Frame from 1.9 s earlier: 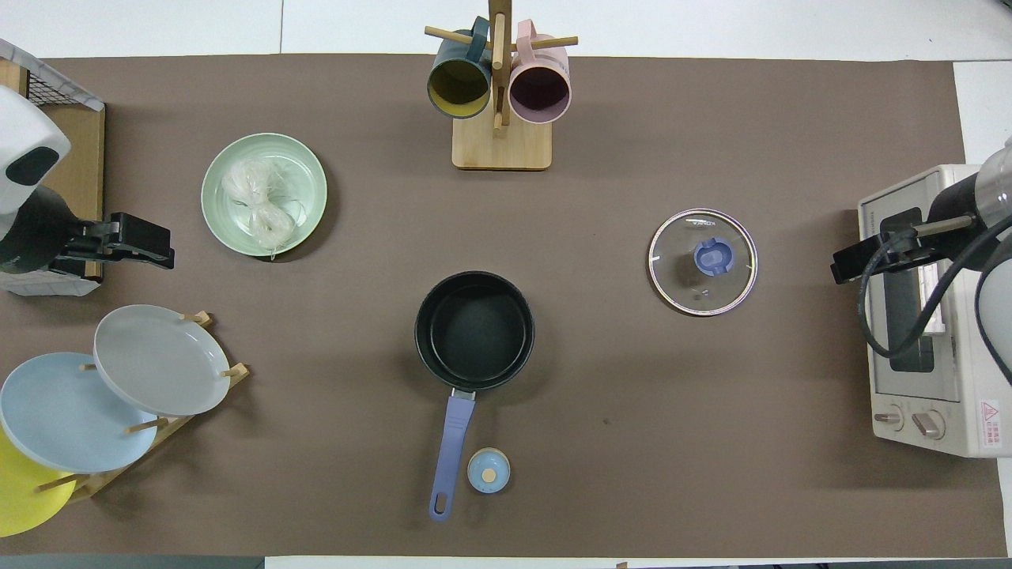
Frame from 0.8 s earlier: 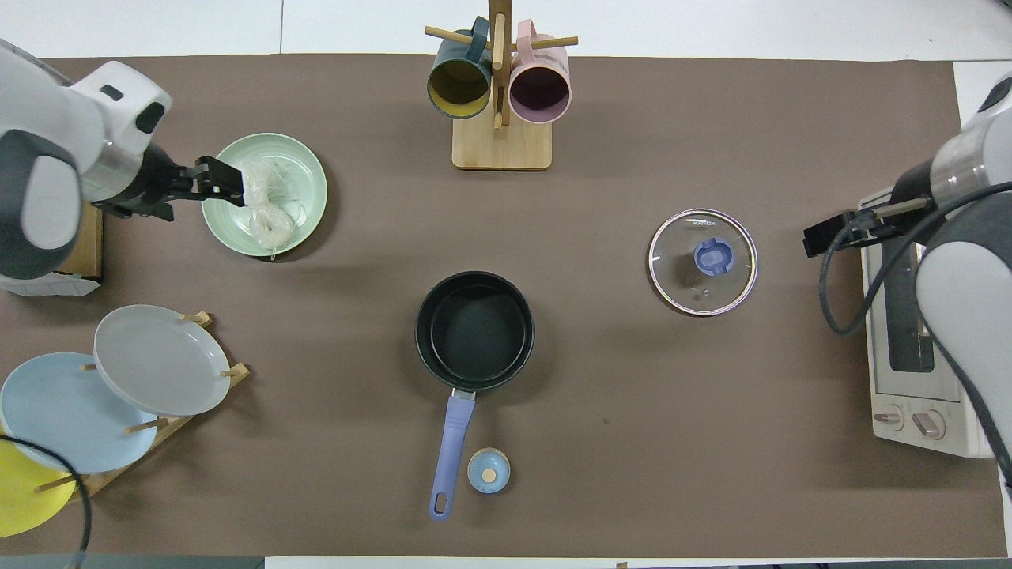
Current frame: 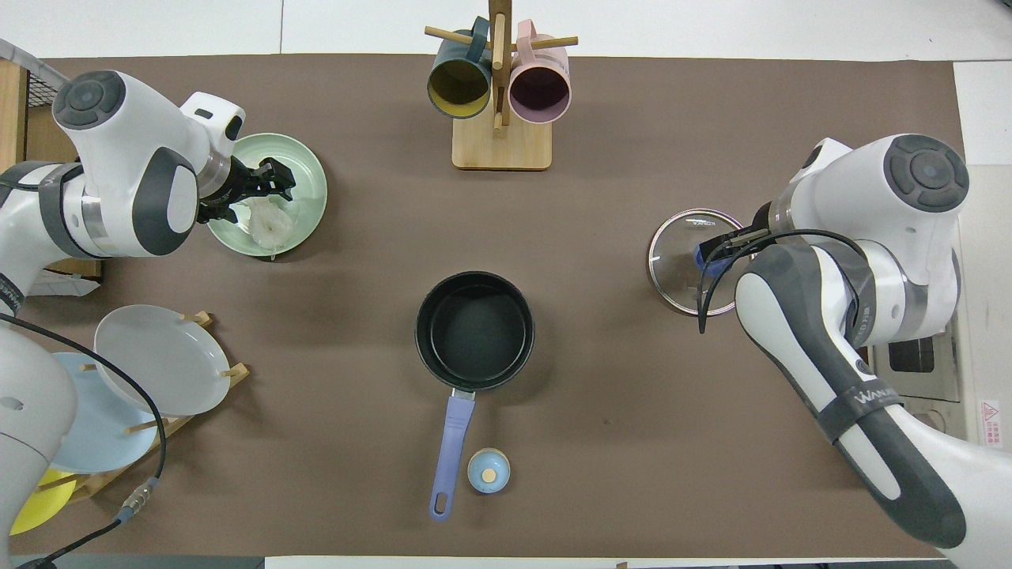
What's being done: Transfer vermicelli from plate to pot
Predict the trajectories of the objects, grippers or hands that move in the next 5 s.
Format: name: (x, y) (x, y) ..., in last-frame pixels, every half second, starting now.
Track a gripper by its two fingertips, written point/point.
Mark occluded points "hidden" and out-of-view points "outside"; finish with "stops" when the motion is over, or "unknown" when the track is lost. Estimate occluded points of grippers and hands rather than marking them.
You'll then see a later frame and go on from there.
white vermicelli bundle: (261, 201) (263, 197) (293, 199) (462, 310) (485, 342) (477, 337) (472, 333) (471, 332) (471, 332) hidden hidden
glass lid with blue knob: (702, 262) (702, 262) (702, 262) (702, 262) (702, 259) (689, 245) (665, 240) (595, 263) (506, 306) (474, 331) (472, 336)
robot's left gripper: (276, 195)/(234, 213) (258, 180)/(242, 186) (275, 177)/(258, 185) (459, 295)/(440, 301) (474, 328)/(458, 334) (473, 317)/(453, 324) (408, 263)/(341, 289) (210, 230)/(132, 243) (187, 238)/(108, 246) (157, 255)/(68, 262) (163, 263)/(78, 271)
robot's right gripper: (752, 244)/(697, 258) (727, 248)/(675, 264) (723, 248)/(679, 264) (718, 249)/(685, 263) (725, 238)/(692, 252) (718, 220)/(683, 235) (683, 223)/(645, 235) (567, 271)/(525, 274) (492, 315)/(451, 315) (484, 332)/(444, 332) (484, 336)/(444, 336)

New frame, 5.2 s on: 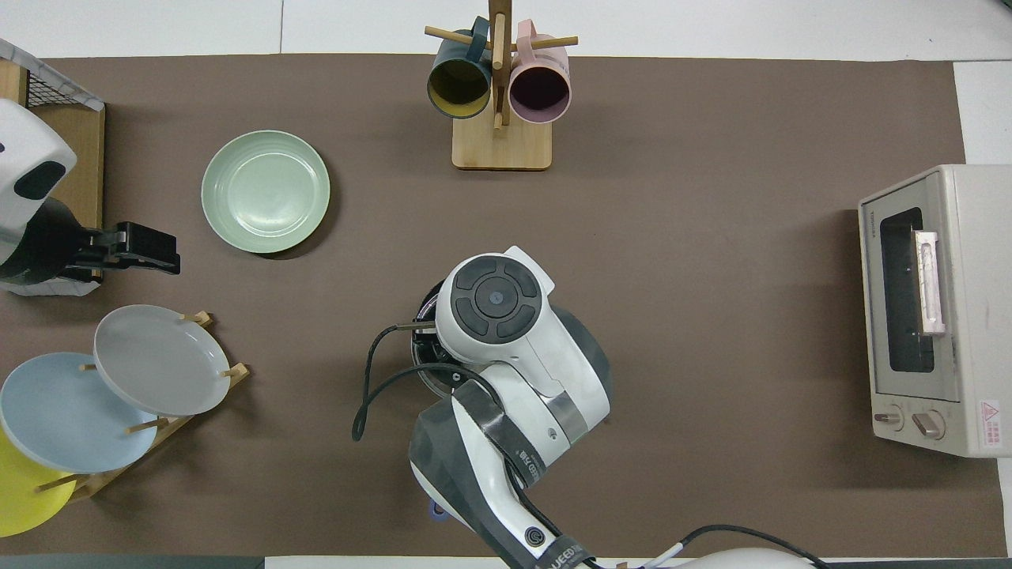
robot's right gripper: (484, 336)/(445, 336) (481, 332)/(442, 331) (481, 331)/(442, 331) (486, 328)/(447, 328) (490, 325)/(450, 327) (502, 317)/(440, 320) (512, 304)/(450, 304) (511, 306)/(450, 304) (511, 308)/(451, 305) (524, 299)/(461, 302) (584, 258)/(511, 264)

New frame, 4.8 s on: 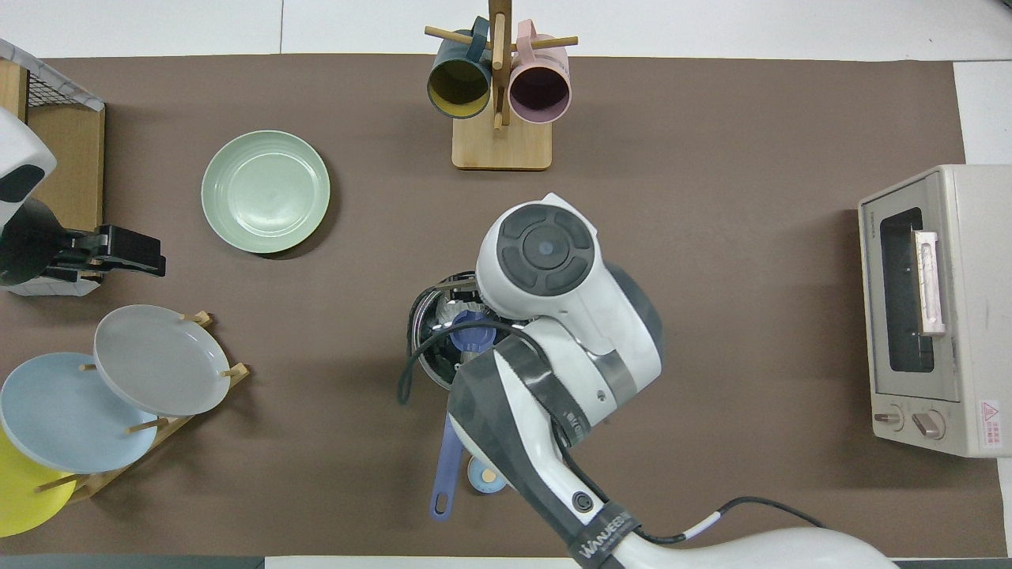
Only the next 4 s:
robot's right gripper: (572, 259)/(502, 265) (660, 255)/(579, 261) (862, 263)/(774, 269) (913, 273)/(829, 287) (926, 265)/(842, 277) (932, 266)/(847, 278) (965, 260)/(878, 268) (961, 252)/(873, 262) (969, 247)/(880, 257)

